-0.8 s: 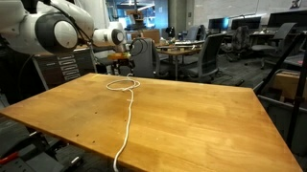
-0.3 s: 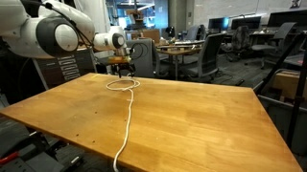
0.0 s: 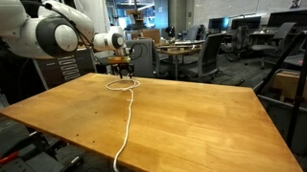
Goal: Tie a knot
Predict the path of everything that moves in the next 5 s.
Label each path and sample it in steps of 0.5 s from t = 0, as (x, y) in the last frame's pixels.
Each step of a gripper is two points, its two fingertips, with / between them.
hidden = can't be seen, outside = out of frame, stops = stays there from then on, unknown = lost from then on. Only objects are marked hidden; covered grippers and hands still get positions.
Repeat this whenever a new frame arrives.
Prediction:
white cable: (127, 100) (127, 100) (127, 100) (127, 100) (127, 100) (127, 100) (127, 100) (127, 100) (127, 100) (126, 99) (122, 95)
gripper: (131, 78)/(122, 78) (128, 78)/(126, 78) (131, 77)/(128, 78) (133, 76)/(124, 77) (134, 75)/(123, 78) (133, 76)/(122, 79) (134, 75)/(123, 77) (136, 79)/(130, 80) (134, 79)/(133, 80) (130, 74)/(129, 74) (108, 55)/(107, 56)

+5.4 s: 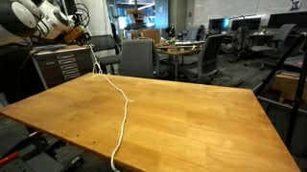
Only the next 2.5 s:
white cable: (115, 92) (118, 93) (120, 95) (122, 97) (123, 99) (123, 101)
gripper: (91, 44)/(90, 44) (100, 43)/(99, 44) (121, 46)/(120, 47) (133, 47)/(132, 48) (136, 64)/(135, 64) (137, 84)/(137, 84)

